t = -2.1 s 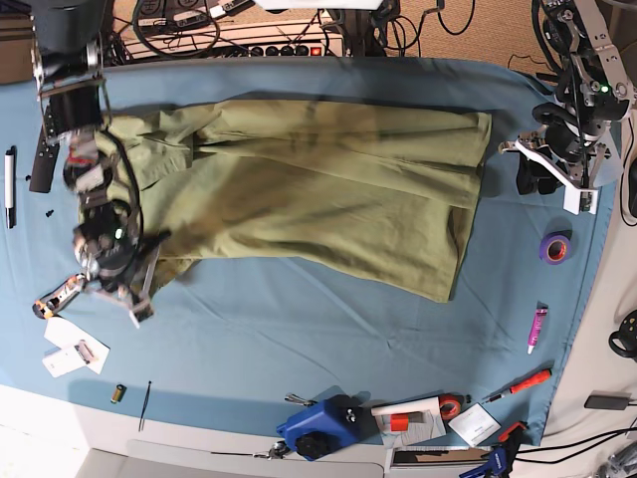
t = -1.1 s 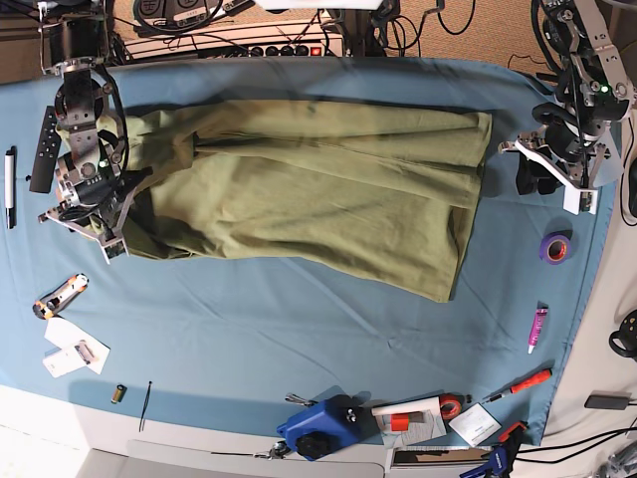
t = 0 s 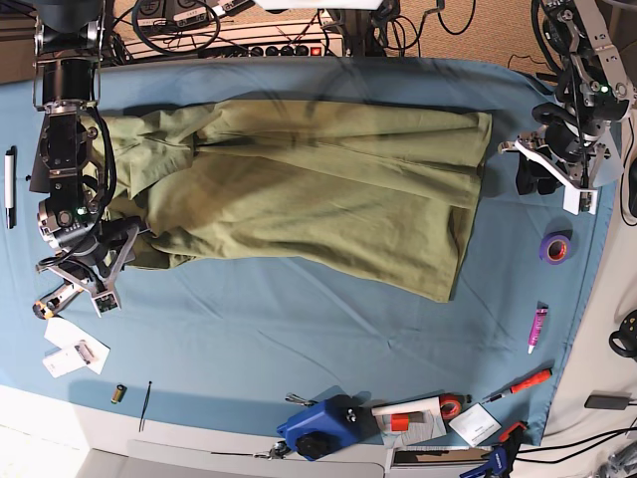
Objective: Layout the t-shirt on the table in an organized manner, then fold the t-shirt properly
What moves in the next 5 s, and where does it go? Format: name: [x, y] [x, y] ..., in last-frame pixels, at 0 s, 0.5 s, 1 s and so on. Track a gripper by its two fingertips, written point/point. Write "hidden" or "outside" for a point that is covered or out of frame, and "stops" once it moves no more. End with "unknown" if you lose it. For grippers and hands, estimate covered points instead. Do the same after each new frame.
robot's left gripper: [544, 197]/[526, 197] [544, 197]/[526, 197] [544, 197]/[526, 197] [541, 202]/[525, 202] [541, 202]/[525, 202] [541, 202]/[525, 202] [541, 203]/[525, 203] [536, 204]/[519, 204] [473, 277]/[450, 270] [456, 298]/[437, 293] [447, 292]/[429, 288]
robot's right gripper: [119, 254]/[96, 262] [125, 241]/[103, 247] [110, 241]/[110, 241] [118, 245]/[117, 245] [123, 257]/[100, 265] [119, 246]/[99, 250] [118, 241]/[116, 242] [143, 242]/[141, 242] [140, 238]/[139, 238] stops

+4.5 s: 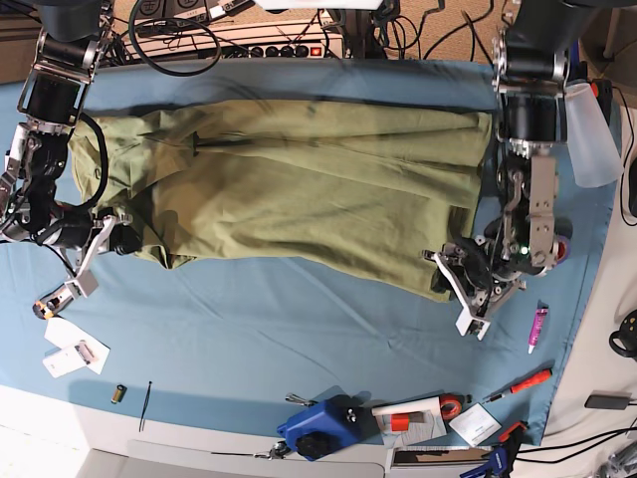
olive green t-shirt: [296, 187] [294, 188] [292, 188] [287, 182] [278, 171] [274, 165] stops
robot's left gripper: [456, 298]/[437, 293] [447, 292]/[429, 288] [436, 285]/[435, 285] [453, 306]/[451, 306] [456, 247]/[455, 246] [473, 213]/[472, 213] [466, 190]/[465, 189] [474, 184]/[473, 183] [483, 178]/[465, 174] [477, 170]/[458, 166] [464, 166]/[445, 163]
robot's right gripper: [139, 236]/[138, 237] [138, 235]/[137, 236] [134, 249]/[133, 250] [86, 261]/[85, 261] [78, 230]/[77, 230] [67, 188]/[66, 188] [74, 154]/[73, 154] [90, 137]/[89, 137] [98, 136]/[89, 135] stops

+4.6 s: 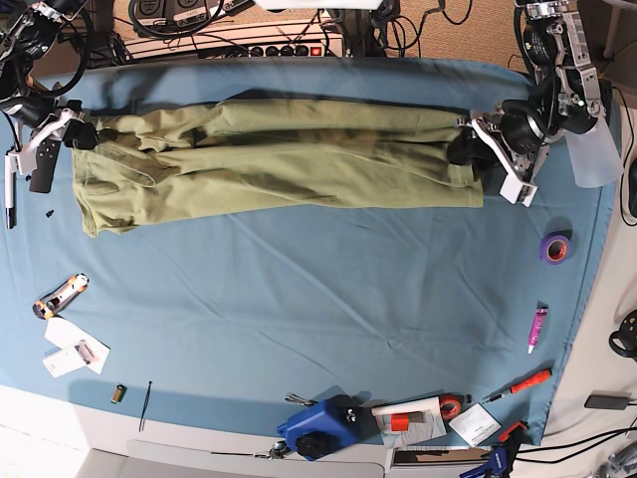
olive green t-shirt: [271, 160] [274, 161] [277, 162] [281, 163] [262, 164] [243, 165] stops
robot's left gripper: [478, 169]/[456, 165] [450, 159]/[443, 158] [500, 182]/[497, 182] [450, 155]/[447, 153] [340, 181]/[337, 179] [287, 178]/[284, 176] [275, 193]/[253, 174] [337, 186]/[319, 174] [336, 203]/[316, 190] stops
robot's right gripper: [98, 136]/[89, 135] [98, 136]/[89, 135] [101, 146]/[92, 146] [97, 172]/[88, 172] [97, 172]/[88, 172] [97, 172]/[88, 172] [97, 173]/[88, 172] [97, 173]/[88, 172] [95, 190]/[88, 190] [74, 181]/[54, 181] [125, 166]/[103, 167]

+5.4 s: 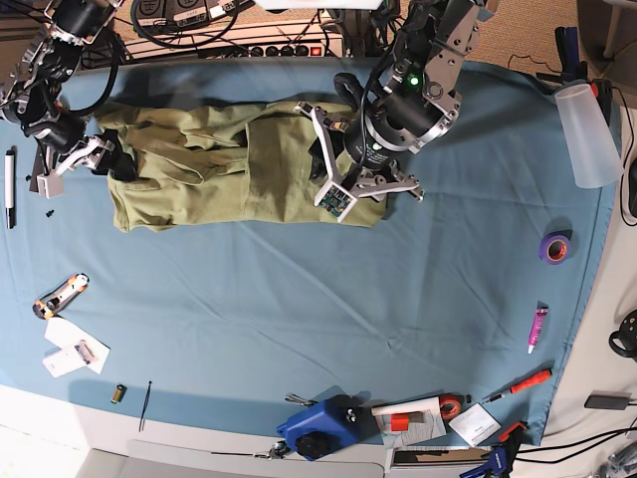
olive green t-shirt: [244, 164] [227, 172] [211, 180] [197, 182] [213, 180] [230, 177] [229, 177] [232, 177] [233, 176] [235, 172] [235, 169]
robot's left gripper: [336, 199]/[315, 185] [331, 202]/[310, 188] [332, 198]/[312, 184] [378, 191]/[357, 180] [476, 203]/[455, 200] [480, 206]/[459, 203] [480, 206]/[459, 203] [480, 206]/[459, 203] [478, 209]/[457, 206] [478, 215]/[457, 211] [478, 214]/[458, 211]
robot's right gripper: [138, 164]/[119, 160] [160, 157]/[150, 156] [113, 194]/[110, 193] [93, 205]/[90, 205] [170, 209]/[167, 212] [247, 177]/[243, 181] [272, 163]/[258, 183] [235, 224]/[231, 227] [188, 199]/[187, 199] [282, 136]/[281, 137] [266, 185]/[266, 186]

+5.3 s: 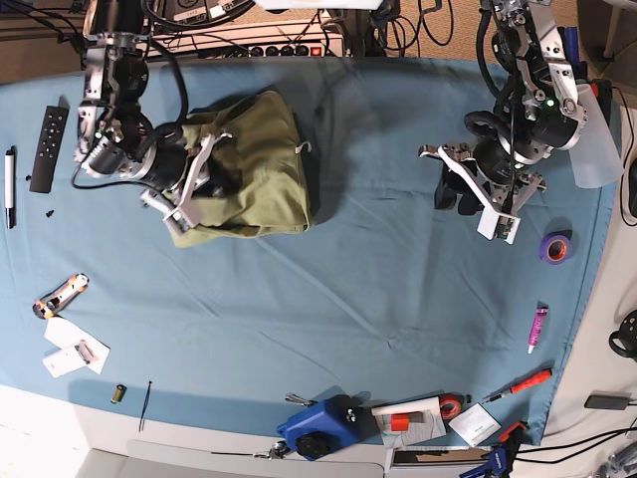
olive green t-shirt: [236, 169] [239, 167] [236, 169] [234, 169] [234, 169] [234, 169] [234, 169] [232, 169] [230, 169] [228, 170] [222, 164]
robot's left gripper: [461, 216]/[441, 211] [462, 216]/[441, 212] [462, 216]/[441, 211] [457, 217]/[437, 212] [356, 189]/[331, 172] [308, 168]/[284, 156] [321, 179]/[282, 158] [308, 176]/[268, 164] [285, 161]/[249, 153] [267, 155]/[255, 153] [251, 144]/[245, 142]
robot's right gripper: [235, 179]/[234, 180] [252, 168]/[252, 169] [260, 130]/[260, 130] [261, 154]/[260, 155] [147, 196]/[146, 196] [83, 198]/[83, 198] [76, 199]/[75, 199] [90, 183]/[89, 183] [110, 189]/[110, 189] [153, 187]/[153, 187] [136, 194]/[135, 194]

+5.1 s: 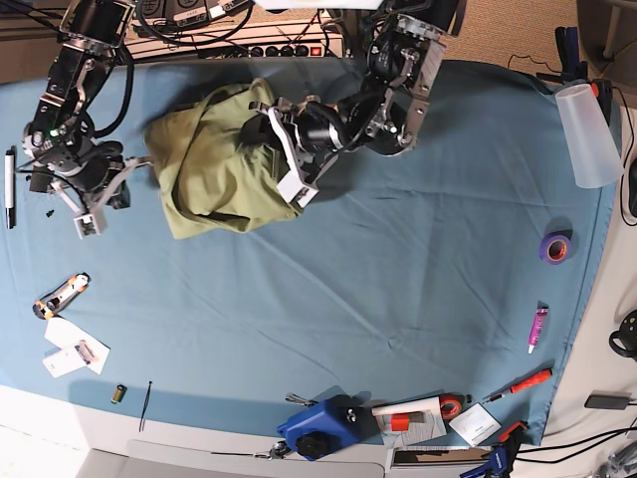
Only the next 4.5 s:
olive green t-shirt: [220, 162] [247, 190] [274, 218] [282, 238] [262, 245] [248, 254] stops
robot's left gripper: [253, 147]/[248, 145] [325, 182]/[320, 178] [352, 237]/[348, 231] [307, 288]/[304, 281] [281, 274]/[278, 268] [274, 335]/[260, 314] [309, 339]/[293, 322] [373, 370]/[372, 369] [463, 320]/[463, 320] [498, 225]/[497, 225]
robot's right gripper: [128, 194]/[128, 194] [123, 194]/[123, 194] [123, 193]/[122, 193] [123, 191]/[122, 191] [124, 191]/[123, 191] [126, 192]/[125, 192] [126, 192]/[125, 192] [130, 198]/[129, 198] [142, 201]/[142, 201] [163, 193]/[162, 193]

